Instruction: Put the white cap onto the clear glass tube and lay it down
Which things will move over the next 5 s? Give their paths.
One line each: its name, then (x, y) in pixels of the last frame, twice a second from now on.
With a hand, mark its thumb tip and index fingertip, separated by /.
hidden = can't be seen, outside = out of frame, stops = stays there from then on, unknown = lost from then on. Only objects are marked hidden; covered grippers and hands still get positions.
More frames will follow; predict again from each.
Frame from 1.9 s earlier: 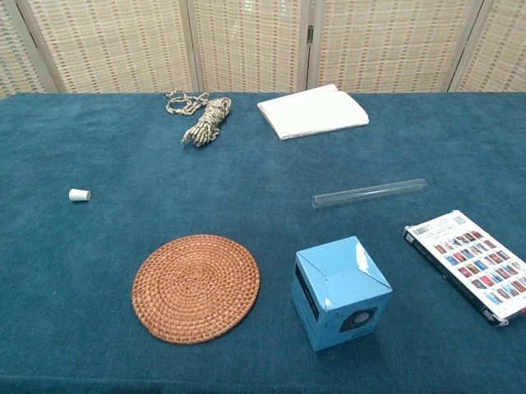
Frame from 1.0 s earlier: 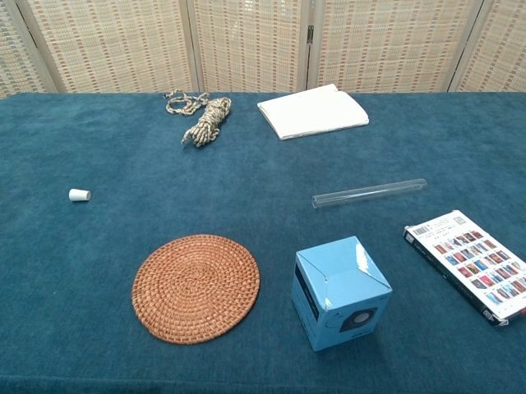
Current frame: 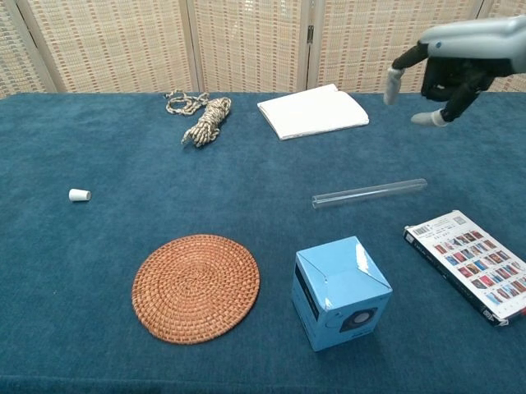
clear glass tube: (370, 193) (370, 193) (370, 193) (370, 193) (371, 194) (368, 193) (364, 178) (389, 134) (424, 103) (437, 112) (440, 120)
left robot hand: outside outside outside outside outside outside outside outside (17, 141)/(42, 127) (28, 167)/(53, 177) (39, 185)/(60, 195)
right robot hand: (413, 119)/(390, 103) (367, 176)/(346, 158) (370, 194)/(353, 178) (369, 200)/(357, 187) (367, 201)/(359, 191) (364, 201)/(356, 191) (361, 185)/(354, 174) (386, 141)/(379, 128) (421, 110)/(413, 96) (434, 120)/(425, 105) (437, 128)/(428, 114)

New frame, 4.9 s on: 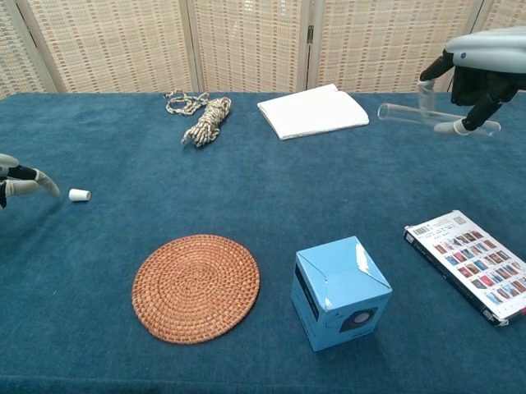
clear glass tube: (439, 120) (443, 123) (448, 126) (452, 126) (454, 124) (456, 122) (457, 122) (456, 124) (457, 127) stops
white cap: (80, 195) (83, 196) (87, 195) (94, 191) stops
left robot hand: (36, 185)/(58, 195) (50, 183)/(69, 195) (62, 179)/(78, 194) (67, 174)/(87, 186) (61, 156)/(83, 155) (60, 165)/(91, 139) (78, 180)/(102, 155) (88, 190)/(105, 170) (92, 193)/(105, 180) stops
right robot hand: (436, 127)/(427, 113) (440, 130)/(431, 117) (444, 133)/(436, 120) (448, 133)/(440, 120) (450, 132)/(442, 118) (452, 129)/(444, 115) (454, 130)/(445, 116) (453, 132)/(445, 118) stops

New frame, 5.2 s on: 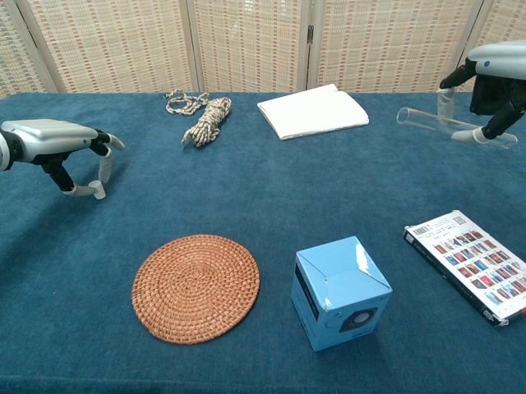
clear glass tube: (457, 128) (440, 125) (361, 125) (296, 121) (264, 110) (254, 107) (250, 107) (246, 110) (253, 115) (275, 136) (275, 157)
white cap: (97, 190) (99, 171) (125, 106) (153, 56) (179, 49) (191, 54) (198, 61) (200, 67) (201, 84) (210, 131) (215, 157)
left robot hand: (95, 190)/(104, 181) (96, 172)/(104, 163) (118, 106)/(127, 95) (144, 56)/(151, 44) (171, 49)/(177, 37) (183, 53)/(190, 41) (190, 61)/(196, 49) (194, 67)/(200, 55) (191, 80)/(201, 59) (164, 104)/(185, 55) (131, 114)/(152, 65)
right robot hand: (454, 135)/(445, 121) (436, 132)/(429, 119) (360, 133)/(354, 120) (296, 130)/(292, 116) (262, 119)/(262, 105) (252, 114)/(251, 102) (248, 114)/(248, 101) (243, 116)/(243, 102) (247, 120)/(247, 106) (265, 142)/(264, 129) (265, 163)/(266, 151)

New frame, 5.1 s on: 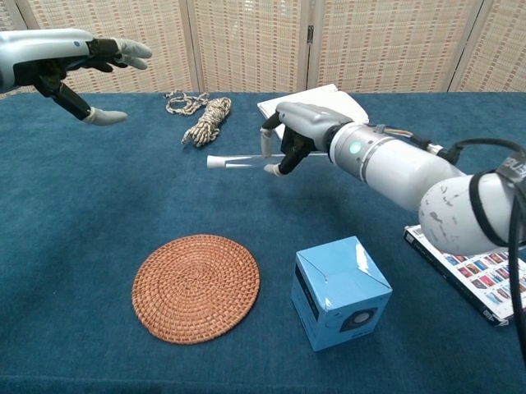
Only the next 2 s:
clear glass tube: (275, 162) (260, 179) (259, 174) (264, 179) (265, 181)
white cap: (216, 162) (205, 181) (210, 194) (217, 203) (218, 204)
left robot hand: (125, 117)/(145, 67) (117, 126)/(137, 77) (111, 127)/(131, 79) (79, 127)/(99, 79) (14, 117)/(21, 66)
right robot hand: (265, 167)/(266, 155) (252, 186)/(254, 174) (255, 177)/(248, 172) (295, 133)/(287, 128) (458, 81)/(448, 91)

